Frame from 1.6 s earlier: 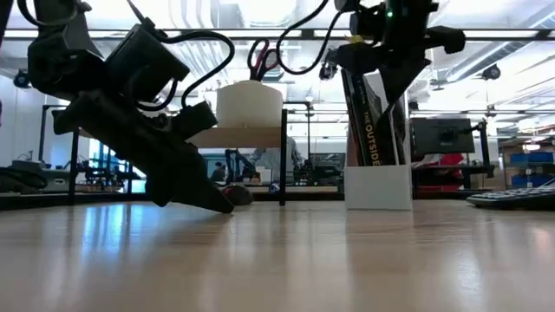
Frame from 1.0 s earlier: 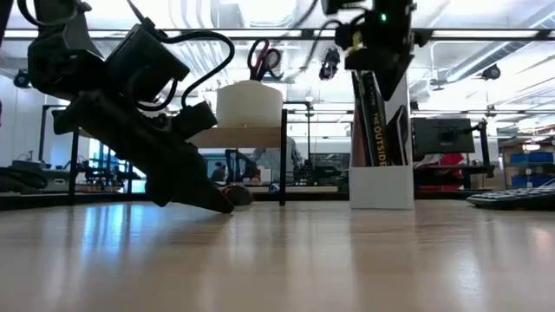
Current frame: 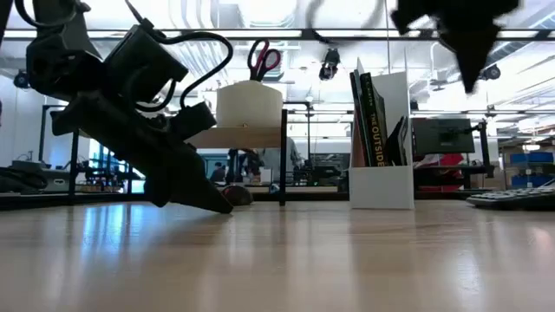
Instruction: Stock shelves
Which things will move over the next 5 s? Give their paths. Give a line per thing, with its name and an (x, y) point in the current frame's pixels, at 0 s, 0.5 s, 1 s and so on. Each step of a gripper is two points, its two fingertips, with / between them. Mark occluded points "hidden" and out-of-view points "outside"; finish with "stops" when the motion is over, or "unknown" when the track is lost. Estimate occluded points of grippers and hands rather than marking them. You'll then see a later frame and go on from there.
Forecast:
black calculator: (524, 198) (524, 198) (519, 199) (509, 201) (502, 202) (495, 200) (471, 189) (469, 190) (454, 181) (478, 186) (489, 192)
right gripper: (467, 94)/(472, 92) (495, 147)/(500, 145) (503, 184)/(510, 183) (493, 192)/(499, 191) outside (551, 182)/(553, 181) (528, 204)/(545, 199) (526, 188)/(548, 184) (489, 186)/(526, 208) (530, 185)/(544, 203) (543, 183)/(549, 196)

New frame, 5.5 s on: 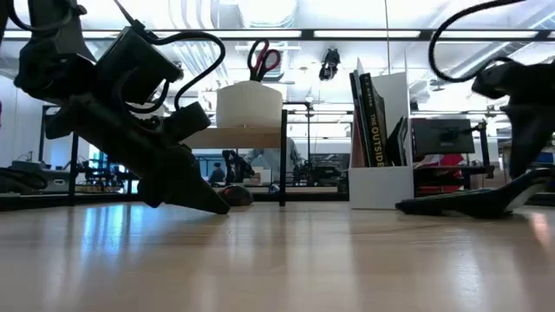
white file holder: (382, 144) (374, 144) (370, 144) (370, 144) (370, 144) (369, 144) (367, 144) stops
black paperback book: (377, 139) (362, 142) (356, 143) (356, 143) (356, 143) (350, 144) (344, 145) (339, 146) stops
black calculator: (479, 199) (454, 189) (416, 116) (328, 14) (342, 48) (345, 79) (348, 111) (351, 137) (350, 139) (347, 146) (347, 147)
left gripper: (227, 213)/(230, 208) (227, 213)/(230, 208) (227, 213)/(230, 208) (227, 213)/(230, 208) (225, 212)/(229, 207) (225, 205)/(228, 200) (224, 198)/(227, 194) (224, 192)/(226, 188) (224, 192)/(226, 188) (225, 193)/(227, 189) (229, 198)/(232, 193)
right gripper: (513, 178)/(532, 187) (482, 170)/(502, 175) (441, 90)/(455, 94) outside (351, 24)/(366, 28) (347, 53)/(362, 57) (343, 82)/(358, 87) (341, 95)/(354, 104) (338, 92)/(344, 97) (336, 143)/(342, 146) (347, 145)/(356, 147)

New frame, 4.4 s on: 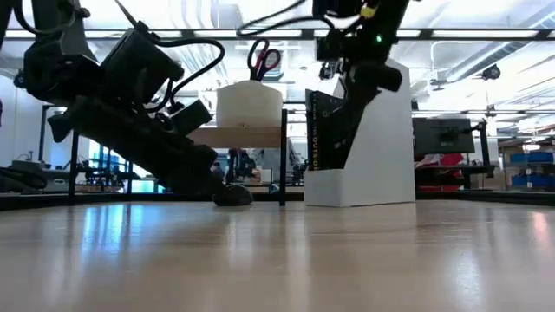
white file holder: (364, 144) (364, 144) (364, 144) (364, 144) (372, 144) (380, 144) stops
black paperback book: (336, 146) (336, 146) (336, 146) (336, 146) (349, 147) (360, 148) stops
black calculator: (347, 146) (347, 146) (347, 147) (347, 147) (359, 148) (370, 149) (374, 149) (374, 149) (374, 149) hidden hidden
white round pen holder: (249, 106) (249, 106) (249, 106) (249, 106) (249, 106) (249, 106) (249, 106) (249, 106) (250, 106) (247, 105) (238, 104)
red-handled scissors: (258, 76) (258, 76) (258, 76) (258, 76) (258, 76) (258, 76) (258, 76) (258, 76) (258, 76) (255, 75) (246, 73)
left gripper: (224, 192)/(226, 188) (228, 197)/(231, 192) (232, 202)/(235, 197) (232, 202)/(235, 197) (232, 202)/(235, 197) (239, 145)/(241, 140) (234, 75)/(237, 70) (217, 56)/(220, 51) (217, 75)/(221, 71) (220, 92)/(226, 88) (219, 96)/(224, 92)
right gripper: (334, 143)/(339, 146) (345, 145)/(353, 146) (356, 146)/(367, 147) (329, 138)/(340, 147) (338, 140)/(348, 151) (355, 139)/(362, 150) (356, 143)/(361, 151) (339, 163)/(343, 168) (322, 190)/(326, 195) (312, 208)/(316, 213) (300, 209)/(304, 214)

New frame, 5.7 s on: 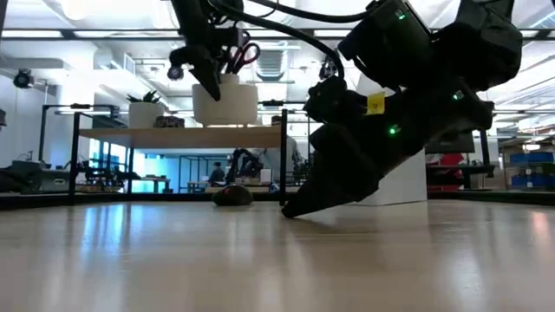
white round pen holder: (225, 102) (213, 75) (155, 43) (30, 97) hidden hidden hidden hidden hidden hidden hidden
red-handled scissors: (233, 69) (224, 35) hidden (66, 42) hidden hidden hidden hidden hidden hidden hidden
left gripper: (218, 101)/(221, 97) (197, 65)/(202, 62) (122, 4)/(129, 1) outside outside outside outside outside outside outside outside
right gripper: (282, 211)/(286, 217) (279, 210)/(283, 215) (267, 198)/(270, 203) (264, 204)/(268, 210) (193, 117)/(196, 122) outside outside outside outside outside outside

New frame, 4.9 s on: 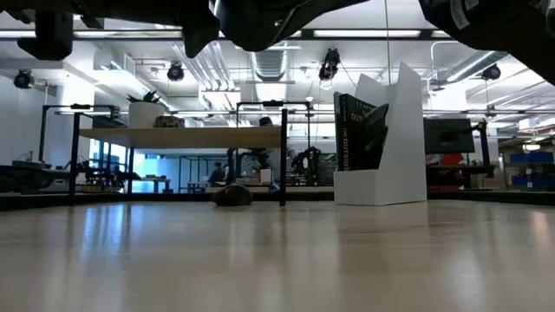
left gripper: outside outside outside outside outside outside outside (83, 62)/(85, 58) (90, 68)/(92, 63) (102, 73)/(104, 67) (111, 78)/(113, 70)
right gripper: outside outside outside outside outside outside outside (268, 184)/(275, 186) (268, 201)/(276, 204) (254, 167)/(263, 173) (208, 108)/(214, 114)

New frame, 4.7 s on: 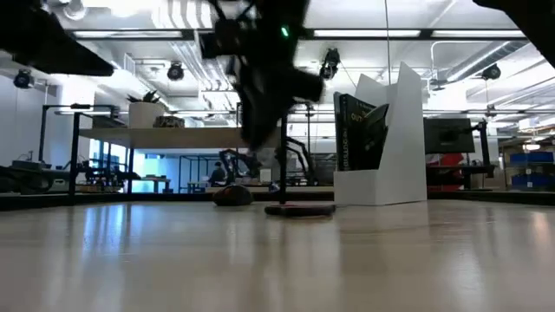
small tub of paper clips: (169, 123) (169, 123) (169, 123) (169, 123) (168, 123) (165, 122) (161, 122) (156, 122) stops
left gripper: (111, 75)/(114, 68) (111, 81)/(113, 71) (111, 84)/(113, 77) (112, 85)/(114, 78) (112, 86)/(114, 80) (112, 88)/(113, 82) (112, 85)/(114, 78) (114, 74)/(117, 64) (121, 49)/(133, 38) (118, 45)/(129, 42) (129, 70)/(134, 68)
right gripper: (245, 142)/(254, 150) (183, 86)/(187, 90) (159, 83)/(186, 88) (158, 101)/(187, 111) (154, 119)/(183, 124) (151, 123)/(178, 126) (154, 120)/(177, 123) (162, 114)/(179, 116) (170, 57)/(183, 62) outside outside

